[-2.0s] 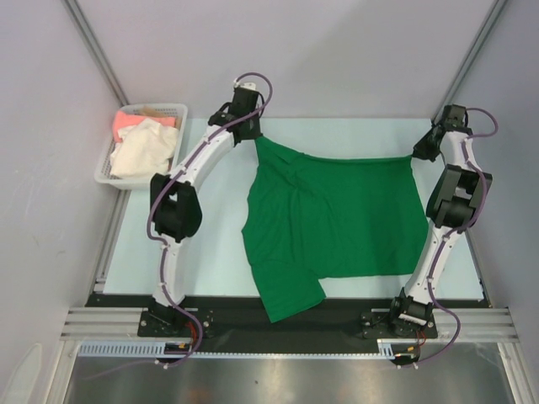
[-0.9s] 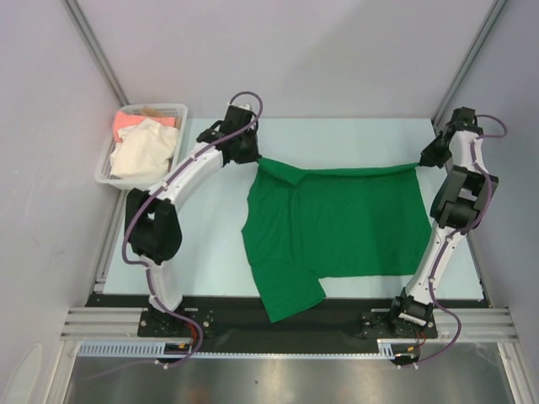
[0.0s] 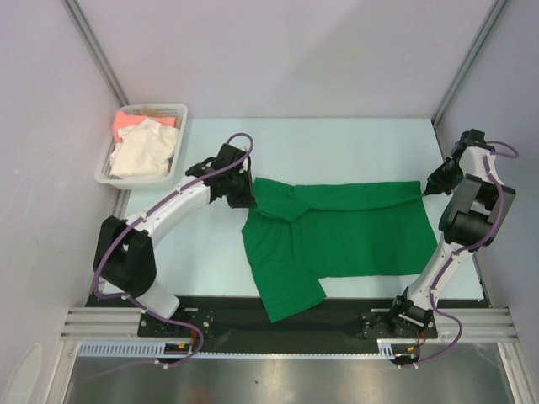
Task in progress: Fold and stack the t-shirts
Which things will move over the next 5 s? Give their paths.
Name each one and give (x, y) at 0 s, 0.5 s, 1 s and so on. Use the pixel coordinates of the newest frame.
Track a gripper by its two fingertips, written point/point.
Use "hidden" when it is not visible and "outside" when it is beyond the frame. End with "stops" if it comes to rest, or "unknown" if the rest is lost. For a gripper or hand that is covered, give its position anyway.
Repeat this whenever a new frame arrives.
green t-shirt: (331, 236) (331, 236) (331, 236) (331, 236) (331, 236) (331, 236) (331, 236) (331, 236) (331, 235) (325, 223) (328, 213)
robot's left gripper: (256, 206)/(256, 206) (258, 213)/(258, 213) (251, 217)/(264, 215) (245, 179)/(263, 178) (248, 181)/(263, 181) (252, 185)/(263, 184) (256, 188)/(258, 188) (257, 187)/(257, 187) (256, 186)/(256, 186) (248, 175)/(248, 175) (242, 165)/(249, 162)
robot's right gripper: (427, 194)/(427, 194) (428, 196)/(428, 196) (423, 192)/(434, 203) (425, 154)/(443, 165) (420, 168)/(433, 175) (416, 183)/(426, 189) (414, 180)/(425, 187) (413, 180)/(422, 186) (415, 184)/(415, 184) (409, 174)/(409, 174) (410, 159)/(415, 163)

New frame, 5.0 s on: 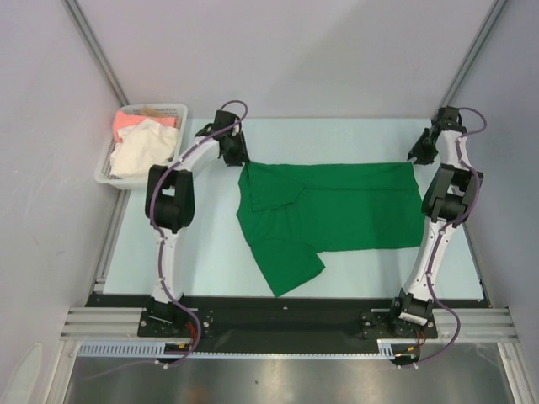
robot's left gripper: (242, 165)/(249, 162) (224, 179)/(239, 176) (252, 261)/(260, 263) (263, 273)/(274, 273) (261, 275)/(270, 274) (265, 277)/(265, 277) (263, 270)/(263, 270) (264, 267)/(264, 267) (270, 254)/(270, 254) (270, 249)/(270, 249) (267, 244)/(267, 244)
robot's right gripper: (410, 159)/(415, 163) (426, 164)/(445, 178) (413, 167)/(431, 178) (409, 189)/(428, 200) (413, 193)/(432, 204) (407, 207)/(422, 216) (419, 220)/(427, 228) (418, 222)/(426, 230) (423, 233)/(433, 244) (427, 235)/(435, 244) (426, 237)/(431, 242)

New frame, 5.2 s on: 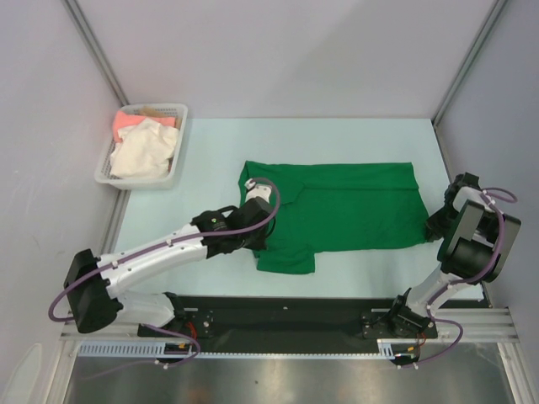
green t-shirt: (328, 210) (328, 210) (328, 210) (328, 210) (328, 210) (328, 210) (328, 204) (329, 196) (329, 191) stops
robot's left gripper: (263, 239)/(263, 239) (250, 252)/(267, 256) (259, 257)/(266, 258) (260, 259)/(267, 260) (258, 258)/(267, 258) (264, 253)/(264, 253) (266, 232)/(266, 232) (262, 204)/(262, 204) (263, 187)/(263, 187) (266, 181)/(266, 181) (268, 179)/(268, 179)
robot's right gripper: (429, 240)/(429, 240) (429, 239)/(430, 241) (427, 239)/(429, 240) (427, 239)/(429, 240) (425, 238)/(428, 240) (427, 239)/(427, 239) (432, 228)/(432, 228) (429, 211)/(429, 211) (425, 197)/(425, 197) stops

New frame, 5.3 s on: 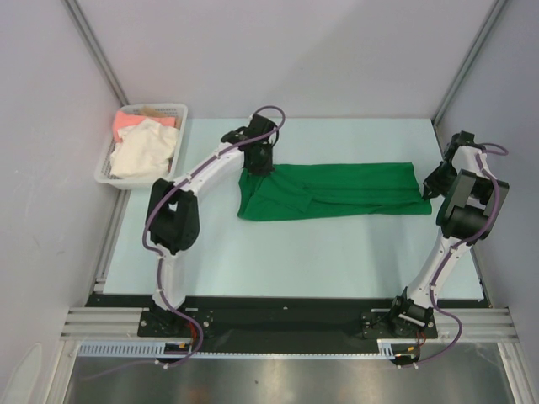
robot's left gripper: (267, 174)/(267, 174) (263, 175)/(263, 175) (261, 177)/(261, 177) (251, 178)/(261, 177) (267, 211)/(270, 211) (265, 212)/(268, 212) (264, 212)/(267, 212) (263, 213)/(267, 213) (258, 216)/(262, 216) stops
robot's right gripper: (426, 199)/(426, 199) (426, 196)/(426, 196) (424, 191)/(428, 194) (421, 188)/(431, 195) (366, 192)/(373, 195) (346, 201)/(348, 202) (347, 181)/(351, 183) (400, 191)/(408, 195) (422, 206)/(430, 216) (422, 207)/(427, 214) (430, 210)/(430, 210)

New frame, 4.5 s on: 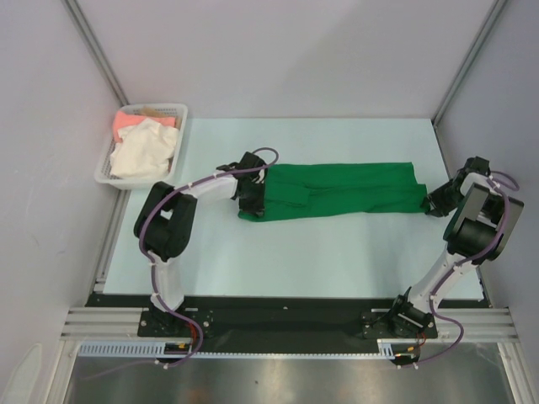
green t-shirt: (329, 190) (331, 191) (334, 192) (334, 192) (334, 192) (333, 192) (320, 184) (311, 179) stops
robot's left gripper: (258, 216)/(262, 216) (257, 216)/(261, 216) (244, 213)/(256, 214) (235, 202)/(252, 196) (238, 223)/(245, 214) (243, 219)/(243, 219) (224, 172)/(224, 172) (222, 140)/(233, 133) (230, 169)/(241, 164) (292, 219)/(302, 216) (293, 215)/(303, 211)
robot's right gripper: (423, 207)/(427, 213) (430, 210)/(430, 210) (431, 206)/(445, 217) (382, 166)/(404, 175) (370, 173)/(392, 182) (365, 171)/(386, 181) (359, 163)/(379, 171) (365, 165)/(384, 173) (374, 184)/(390, 191) (393, 195)/(404, 203) (388, 197)/(394, 201)

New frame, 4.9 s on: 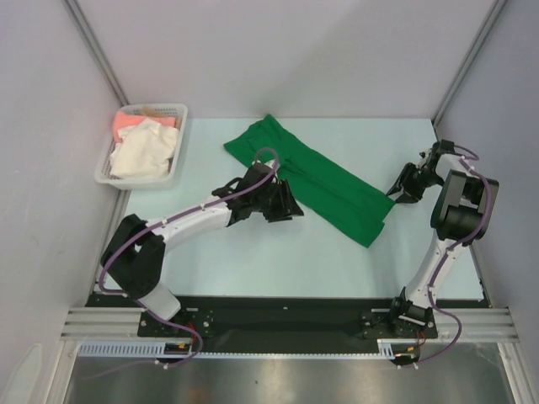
green t-shirt: (310, 178) (309, 179) (324, 199) (324, 199) (324, 199) (324, 199) (324, 199) (324, 199) (320, 193) (314, 188) (313, 188)
robot's left gripper: (292, 217)/(302, 214) (292, 214)/(303, 210) (284, 235)/(296, 232) (295, 266)/(302, 263) (298, 237)/(306, 233) (260, 166)/(267, 162) (249, 156)/(258, 151) (254, 153)/(258, 150) (256, 141)/(256, 141) (236, 137)/(247, 129) (260, 173)/(265, 171)
robot's right gripper: (388, 196)/(395, 202) (394, 205)/(394, 205) (399, 245)/(399, 245) (391, 239)/(406, 255) (383, 211)/(408, 227) (358, 173)/(376, 182) (341, 158)/(356, 162) (339, 163)/(349, 166) (349, 164)/(358, 166) (353, 187)/(368, 191) (370, 197)/(389, 206)

